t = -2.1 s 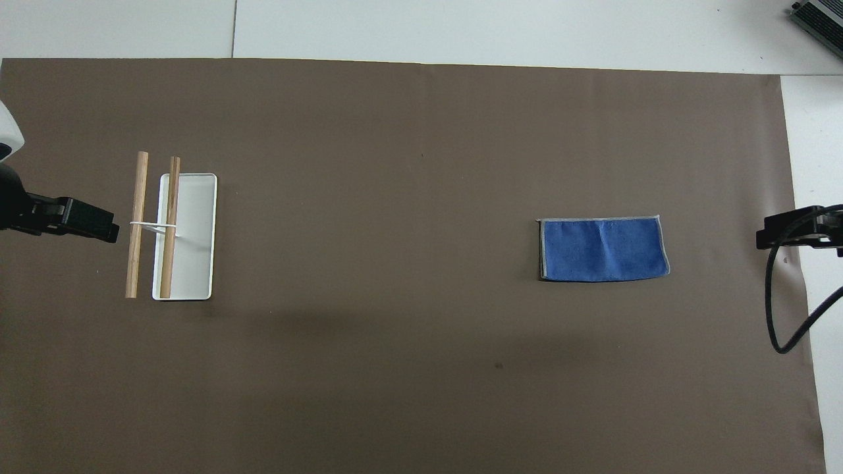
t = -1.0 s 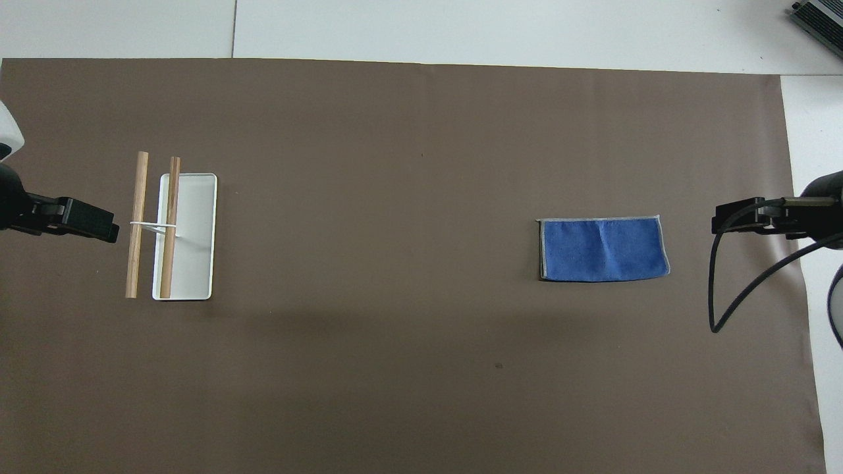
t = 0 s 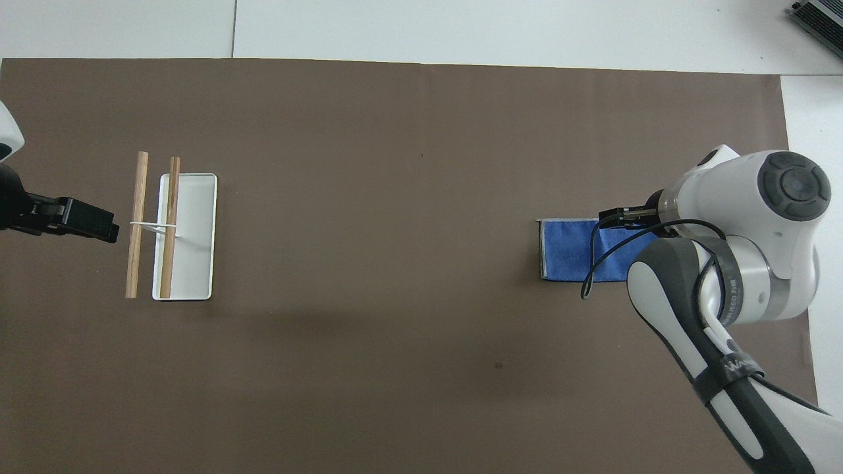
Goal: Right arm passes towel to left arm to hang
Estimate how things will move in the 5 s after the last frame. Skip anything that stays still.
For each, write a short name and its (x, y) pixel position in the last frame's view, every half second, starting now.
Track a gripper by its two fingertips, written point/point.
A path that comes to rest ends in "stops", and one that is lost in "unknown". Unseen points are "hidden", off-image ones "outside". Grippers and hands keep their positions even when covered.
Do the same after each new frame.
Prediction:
blue towel: (603, 249) (603, 249) (603, 249) (603, 249) (600, 248) (587, 231) (527, 212) (454, 204) (406, 199) (390, 185) (390, 175)
robot's left gripper: (108, 233)/(38, 227) (108, 233)/(38, 227) (108, 234)/(38, 228) (107, 242)/(36, 236) (106, 233)/(35, 227) (120, 222)/(51, 224) (150, 190)/(93, 218) (225, 159)/(186, 211) (267, 154)/(239, 215) (314, 155)/(300, 220) (333, 141)/(330, 203)
robot's right gripper: (657, 220)/(606, 222) (634, 240)/(588, 241) (624, 242)/(580, 244) (614, 245)/(584, 246) (600, 246)/(595, 246) (594, 226)/(592, 226) (544, 207)/(542, 207) (467, 201)/(466, 200) (419, 195)/(418, 193) (405, 179)/(404, 177) (408, 172)/(408, 170)

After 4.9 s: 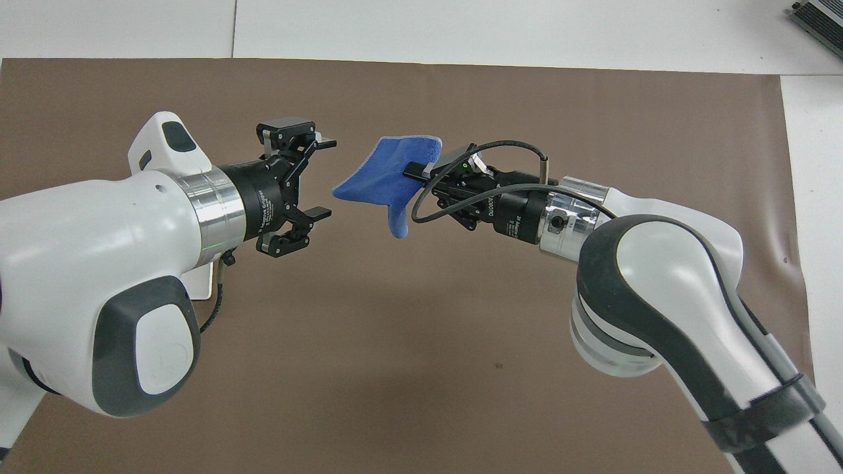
blue towel: (390, 175) (390, 175) (391, 174) (392, 175) (345, 185) (293, 168) (254, 178) (204, 198) (161, 207) (142, 211) (142, 219)
robot's left gripper: (326, 142)/(323, 207) (353, 150)/(352, 210) (362, 151)/(363, 180) (362, 156)/(362, 158) (342, 148)/(342, 150) (265, 123)/(265, 124) (225, 135)/(225, 137) (175, 162)/(175, 164) (125, 172)/(125, 173) (84, 178)/(85, 179) (76, 194)/(77, 195)
robot's right gripper: (408, 173)/(407, 171) (408, 173)/(408, 171) (408, 171)/(408, 169) (409, 171)/(409, 167) (439, 175)/(430, 138) (518, 172)/(483, 146) (608, 187)/(555, 182) (723, 202)/(658, 197) (833, 220)/(757, 205) outside/(778, 223) (832, 243)/(759, 226)

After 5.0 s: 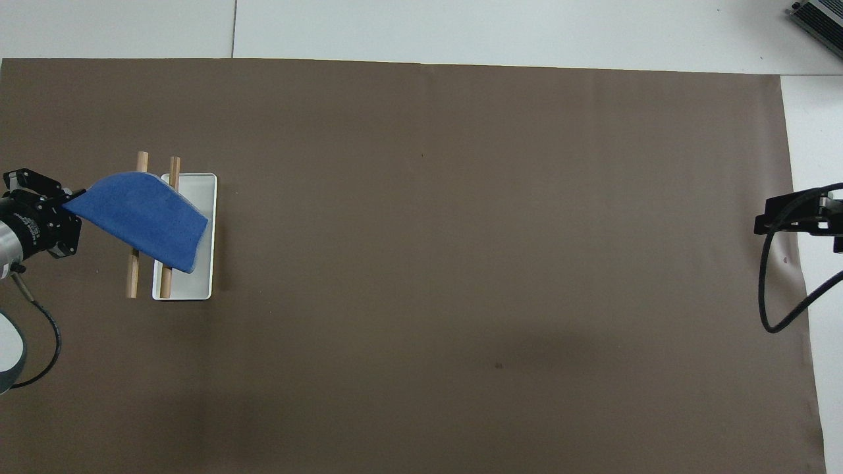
blue towel: (142, 219) (141, 220) (143, 221) (153, 221) (163, 221) stops
robot's left gripper: (77, 193)/(77, 194) (59, 201)/(60, 202) (59, 206)/(60, 208) (35, 197)/(67, 235) (19, 191)/(50, 246) (140, 187)/(118, 242) (178, 198)/(116, 222) (96, 212)/(18, 210) (56, 217)/outside (65, 234)/outside (72, 230)/outside
robot's right gripper: (834, 243)/(761, 226) (815, 238)/(743, 224) (809, 240)/(739, 224) (815, 242)/(744, 227) (807, 239)/(736, 230) (803, 243)/(733, 235) (806, 244)/(735, 236) (806, 246)/(735, 238) stops

